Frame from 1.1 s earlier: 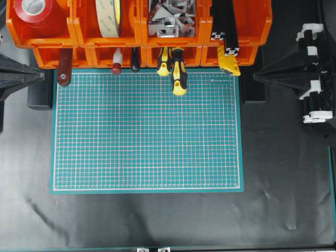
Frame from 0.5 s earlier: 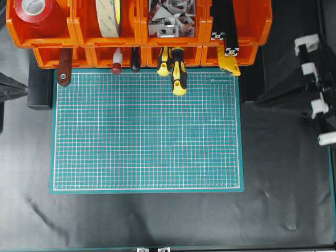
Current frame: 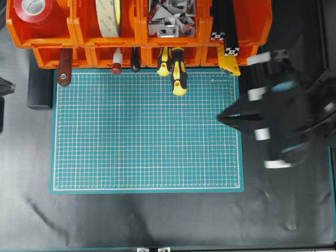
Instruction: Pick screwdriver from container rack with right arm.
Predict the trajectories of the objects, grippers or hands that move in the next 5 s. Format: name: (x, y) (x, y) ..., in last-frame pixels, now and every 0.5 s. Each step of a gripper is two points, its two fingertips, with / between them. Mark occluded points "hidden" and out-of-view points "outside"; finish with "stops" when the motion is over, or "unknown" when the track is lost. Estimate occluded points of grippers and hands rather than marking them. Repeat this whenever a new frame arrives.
large yellow-black screwdriver: (177, 46) (177, 46) (177, 46) (177, 46) (177, 46) (177, 46) (178, 49) (180, 57) (192, 62) (203, 117) (194, 142)
robot's left gripper: (9, 83)/(7, 88) (9, 83)/(7, 88) (8, 83)/(6, 88) (8, 83)/(7, 88) (7, 83)/(6, 88) (11, 85)/(10, 90) (11, 85)/(10, 90) (9, 85)/(8, 89) (9, 84)/(8, 89) (7, 84)/(6, 89) outside
robot's right gripper: (213, 124)/(212, 117) (206, 137)/(207, 132) (199, 145)/(201, 137) (186, 143)/(187, 116) (174, 119)/(176, 93) (168, 107)/(169, 81) (170, 102)/(170, 85) (173, 103)/(174, 86) (179, 113)/(183, 97) (189, 167)/(194, 152) (184, 232)/(183, 221)

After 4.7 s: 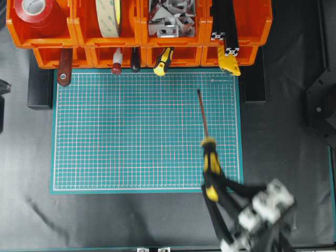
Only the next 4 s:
large yellow-black screwdriver: (207, 148) (184, 138) (162, 128) (147, 123) (147, 125) (149, 126) (132, 134) (98, 139) (89, 136)
robot's left gripper: (2, 83)/(1, 87) outside outside outside outside stops
robot's right gripper: (196, 205)/(200, 191) (171, 233)/(166, 224) (173, 186)/(163, 182) (156, 169)/(145, 163) (163, 169)/(153, 163) (166, 173)/(155, 167) (176, 180)/(156, 168) (179, 174)/(160, 158) (184, 176)/(174, 150)

